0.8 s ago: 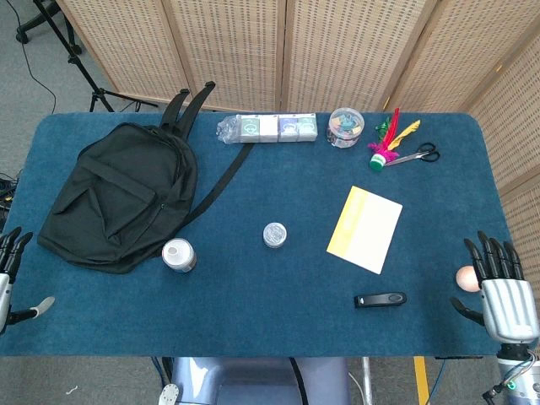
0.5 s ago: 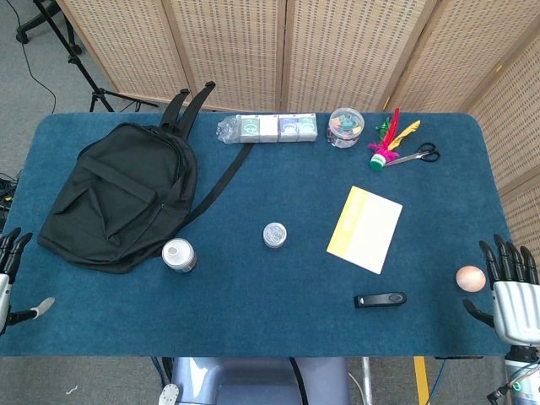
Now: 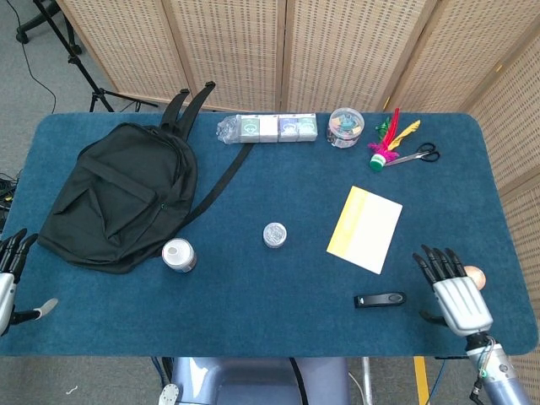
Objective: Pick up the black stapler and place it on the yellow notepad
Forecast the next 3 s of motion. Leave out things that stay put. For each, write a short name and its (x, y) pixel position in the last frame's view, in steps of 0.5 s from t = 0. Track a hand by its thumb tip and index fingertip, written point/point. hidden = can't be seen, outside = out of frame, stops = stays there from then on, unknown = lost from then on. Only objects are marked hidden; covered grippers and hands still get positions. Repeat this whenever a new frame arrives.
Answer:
black stapler: (381, 300) (379, 296) (375, 282) (363, 237) (360, 221) (360, 226) (360, 230)
right robot hand: (421, 313)/(414, 255) (396, 304)/(392, 267) (375, 287)/(372, 267) (369, 246)/(360, 225) (361, 230)/(355, 208) (361, 235)/(355, 209) (363, 238)/(353, 201)

